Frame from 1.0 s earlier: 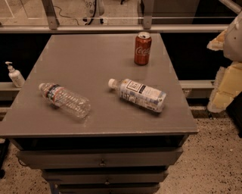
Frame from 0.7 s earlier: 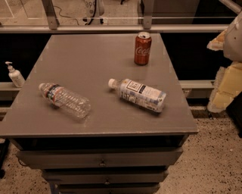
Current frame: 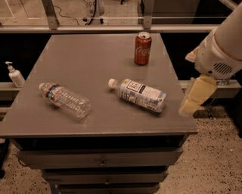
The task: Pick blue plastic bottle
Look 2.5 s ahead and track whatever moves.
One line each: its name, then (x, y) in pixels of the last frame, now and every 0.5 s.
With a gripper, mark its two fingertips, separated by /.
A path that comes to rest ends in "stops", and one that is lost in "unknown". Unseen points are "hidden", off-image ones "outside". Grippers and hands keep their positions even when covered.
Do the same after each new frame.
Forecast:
blue plastic bottle with white label: (139, 95) (139, 95) (139, 95) (135, 89) (131, 84) (129, 80)
robot gripper: (183, 113)/(187, 58) (159, 114)/(168, 68) (142, 112)/(153, 77) (137, 103)/(147, 75) (132, 94)/(141, 72) (129, 88)/(137, 70)

